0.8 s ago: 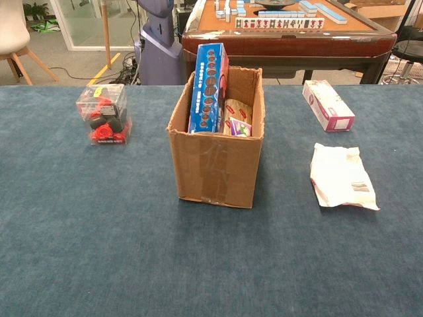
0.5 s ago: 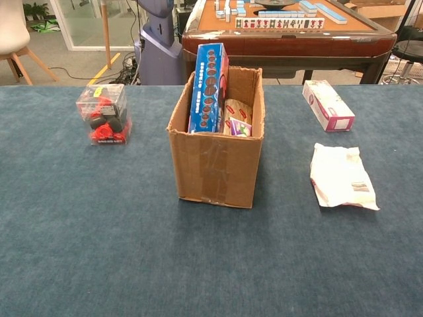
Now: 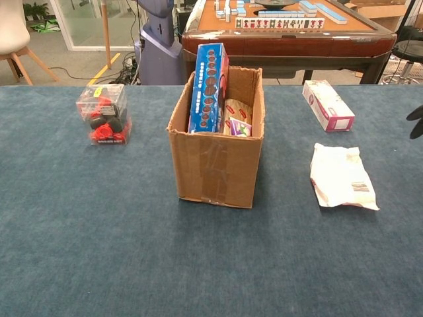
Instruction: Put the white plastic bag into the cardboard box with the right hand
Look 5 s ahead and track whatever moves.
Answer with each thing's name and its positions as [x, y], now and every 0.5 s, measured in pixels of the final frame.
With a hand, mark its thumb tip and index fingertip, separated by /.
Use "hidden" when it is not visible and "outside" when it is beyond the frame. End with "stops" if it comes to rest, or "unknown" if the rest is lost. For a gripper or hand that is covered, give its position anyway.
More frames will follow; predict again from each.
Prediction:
white plastic bag: [342, 177] [342, 177] [344, 180] [347, 182] [364, 185] [376, 172] [364, 94] [304, 51] [250, 67] [226, 89] [223, 90]
right robot hand: [422, 192]/[411, 137] [415, 186]/[345, 130] [380, 196]/[309, 153] [363, 205]/[296, 168] [358, 210]/[316, 180] [355, 197]/[331, 168] [322, 119]/[306, 80] [262, 74]/[247, 31] [216, 91]/[199, 49] [206, 108]/[172, 68] [238, 85]/[212, 31]

